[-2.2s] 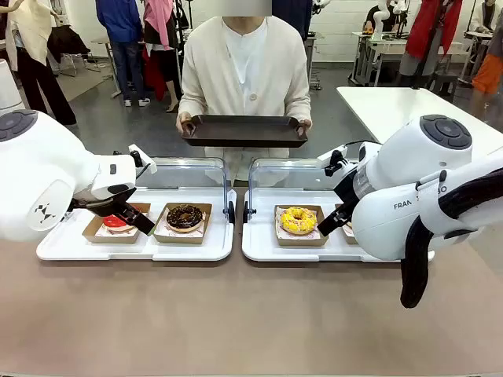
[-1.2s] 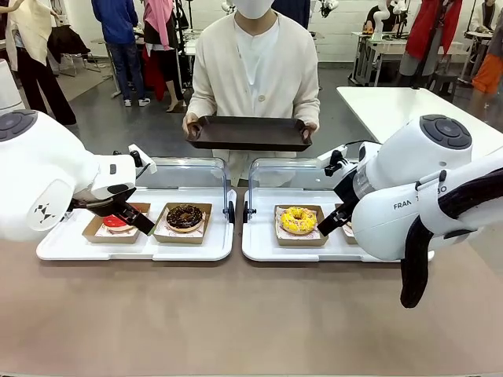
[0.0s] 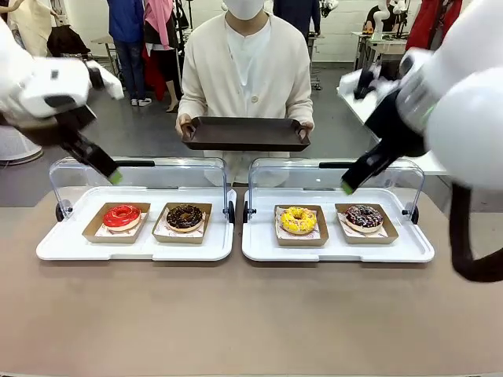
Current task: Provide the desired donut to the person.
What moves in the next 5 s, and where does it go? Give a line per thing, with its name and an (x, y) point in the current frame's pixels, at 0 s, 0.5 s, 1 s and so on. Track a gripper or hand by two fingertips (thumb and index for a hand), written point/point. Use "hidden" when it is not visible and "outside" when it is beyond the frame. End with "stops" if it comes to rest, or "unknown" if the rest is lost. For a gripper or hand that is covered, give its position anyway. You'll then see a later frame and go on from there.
black serving tray: (246, 134) (244, 134) (244, 134) (244, 134) (244, 132) (244, 130) (244, 128) (244, 126) (244, 124) (244, 122) (240, 121)
hand on the left: (190, 122)/(187, 135) (189, 122)/(185, 135) (189, 122)/(185, 135) (189, 122)/(185, 135) (189, 120)/(185, 133) (190, 118)/(186, 131) (186, 114)/(182, 128) (166, 101)/(160, 119) (146, 88)/(138, 109) (127, 82)/(119, 107) (115, 106)/(106, 132)
hand on the right: (303, 125)/(303, 137) (301, 124)/(301, 137) (301, 124)/(302, 137) (301, 124)/(301, 137) (301, 123)/(301, 135) (301, 121)/(300, 133) (301, 120)/(300, 132) (300, 119)/(300, 130) (299, 117)/(300, 129) (298, 116)/(300, 128) (294, 114)/(296, 126)
robot's left gripper: (116, 178)/(87, 158) (106, 157)/(76, 136) (107, 159)/(77, 139) (84, 148)/(88, 131) (10, 151)/(38, 131) outside outside stops
robot's right gripper: (379, 165)/(346, 187) (392, 140)/(355, 162) (391, 144)/(356, 165) (413, 136)/(416, 149) (491, 140)/outside outside outside stops

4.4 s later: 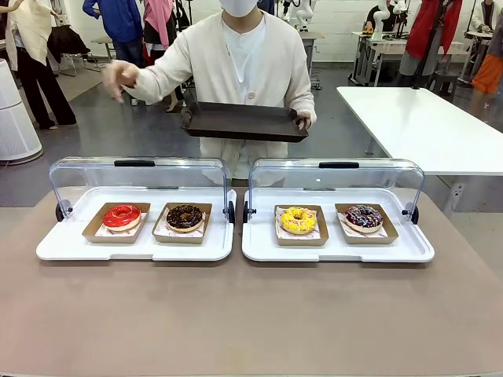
hand on the left: (130, 77)/(121, 102) (117, 101)/(108, 127) (105, 126)/(96, 152) (104, 127)/(96, 154) (108, 125)/(101, 152) (114, 122)/(107, 149) stops
hand on the right: (299, 116)/(300, 128) (295, 114)/(297, 126) (292, 112)/(294, 125) (289, 112)/(291, 124) (292, 111)/(295, 123) (298, 112)/(301, 125) stops
robot's left gripper: outside outside outside outside (37, 211)/(55, 181) (65, 240)/(84, 211) (66, 240)/(85, 211) (67, 242)/(86, 213) (79, 242)/(95, 217) (80, 245)/(96, 220) (82, 247)/(97, 224)

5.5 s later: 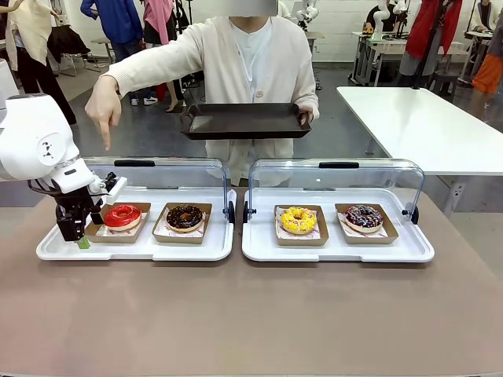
red glazed donut in cardboard box: (118, 222) (118, 222) (121, 221) (119, 220) (102, 223) (75, 195) (64, 150) (62, 141) (69, 136) (84, 123) (99, 111)
black serving tray: (246, 121) (246, 121) (248, 123) (246, 124) (245, 123) (243, 123) (239, 123) (233, 126) (229, 130) (229, 136) (228, 142)
hand on the left: (115, 124)/(108, 150) (122, 124)/(113, 147) (156, 120)/(148, 130) (189, 112)/(186, 126) (189, 112)/(185, 126) (188, 111)/(183, 125) (185, 110)/(179, 124) (172, 112)/(167, 127) (162, 115)/(157, 131) (159, 118)/(155, 135) (157, 122)/(153, 140)
hand on the right: (300, 112)/(303, 123) (301, 112)/(303, 124) (302, 113)/(304, 126) (301, 115)/(303, 128) (302, 113)/(304, 126) (303, 111)/(304, 125) (303, 109)/(302, 125) (301, 108)/(304, 127) (301, 111)/(306, 131) (302, 117)/(306, 138) (304, 123)/(307, 144)
robot's left gripper: (86, 248)/(100, 227) (95, 243)/(98, 238) (95, 242)/(97, 238) (95, 239)/(96, 238) (80, 238)/(80, 237) (20, 217)/(21, 217) (13, 164)/(14, 163) (18, 159)/(18, 159) (17, 159)/(18, 158) (17, 159)/(17, 158) (23, 147)/(24, 146)

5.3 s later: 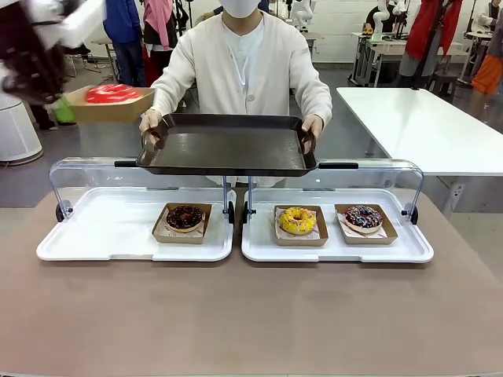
red glazed donut in cardboard box: (108, 103) (171, 90) (189, 117) (187, 129) (186, 133) (184, 135) (181, 136) (183, 133) (192, 121) (202, 122) (205, 126)
black serving tray: (228, 145) (226, 143) (226, 141) (225, 138) (224, 138) (222, 139) (220, 140) (222, 136) (229, 124) (235, 126) (236, 131)
hand on the left: (155, 124)/(152, 142) (152, 121)/(151, 139) (152, 119)/(150, 137) (150, 119)/(149, 138) (151, 119)/(149, 138) (150, 119)/(147, 138) (148, 120)/(145, 139) (150, 118)/(147, 136) (160, 109)/(159, 125) (173, 114)/(172, 128) (178, 118)/(178, 132)
hand on the right: (305, 127)/(307, 148) (304, 125)/(307, 146) (305, 122)/(307, 143) (303, 120)/(304, 141) (301, 119)/(303, 141) (299, 119)/(300, 141) (295, 120)/(298, 141) (297, 118)/(299, 138) (297, 108)/(301, 124) (293, 115)/(297, 128) (290, 123)/(294, 134)
robot's left gripper: (64, 120)/(64, 120) (143, 102)/(143, 102) (164, 127)/(164, 127) (162, 138)/(162, 138) (157, 145)/(166, 129) (155, 146)/(166, 126) (154, 146)/(166, 125) (103, 151)/(123, 128) (43, 197)/(70, 169) (40, 205)/(66, 177) (40, 205)/(67, 176)

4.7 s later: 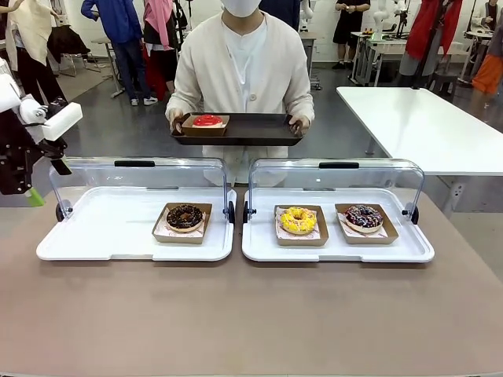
red glazed donut in cardboard box: (206, 125) (205, 128) (205, 129) (205, 130) (204, 129) (203, 126) (203, 123) (202, 123) (202, 123) (197, 123) (192, 125)
black serving tray: (237, 130) (235, 132) (236, 133) (235, 134) (235, 133) (234, 130) (233, 128) (231, 127) (229, 128) (226, 128) (221, 129)
hand on the left: (178, 117)/(178, 131) (178, 119)/(178, 132) (179, 120)/(178, 133) (179, 121)/(178, 134) (178, 120)/(177, 133) (177, 118)/(177, 130) (177, 115)/(176, 128) (177, 114)/(175, 127) (177, 114)/(175, 127) (172, 115)/(170, 129) (166, 117)/(165, 130)
hand on the right: (292, 121)/(296, 132) (289, 124)/(294, 135) (289, 125)/(294, 136) (289, 125)/(294, 135) (290, 122)/(294, 134) (293, 108)/(296, 121) (298, 88)/(297, 101) (297, 120)/(289, 136) (303, 133)/(291, 154) (304, 134)/(294, 156) (300, 133)/(290, 156)
robot's left gripper: (40, 205)/(67, 176) (40, 205)/(67, 176) (17, 174)/(45, 147) outside/(20, 174) outside outside stops
robot's right gripper: outside outside outside outside outside outside outside outside outside outside (486, 155)/(496, 169)

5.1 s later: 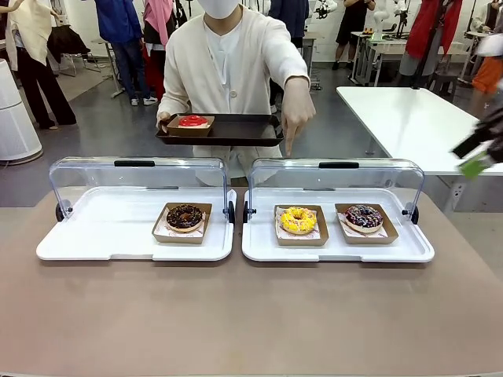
red glazed donut in cardboard box: (191, 126) (191, 126) (196, 126) (201, 127) (207, 127) stops
black serving tray: (220, 130) (220, 130) (225, 131) (230, 132) (235, 133) stops
hand on the left: (165, 117)/(164, 130) (166, 117)/(165, 130) (171, 117)/(170, 131) (177, 117)/(176, 131) (182, 117)/(181, 131) stops
hand on the right: (299, 133)/(288, 156) (296, 130)/(284, 152) (302, 130)/(289, 151) (307, 130)/(294, 151) (312, 130)/(299, 150) (311, 132)/(299, 152) (308, 133)/(296, 153) (308, 133)/(296, 153) (309, 135)/(296, 155) stops
robot's right gripper: (461, 156)/(468, 173) (379, 192)/(379, 220) (368, 201)/(368, 231) (368, 199)/(368, 229) (361, 203)/(362, 233) (310, 210)/(311, 240) (293, 208)/(293, 234) (294, 204)/(293, 230) (299, 211)/(300, 236) (311, 219)/(314, 243) (318, 227)/(321, 250)

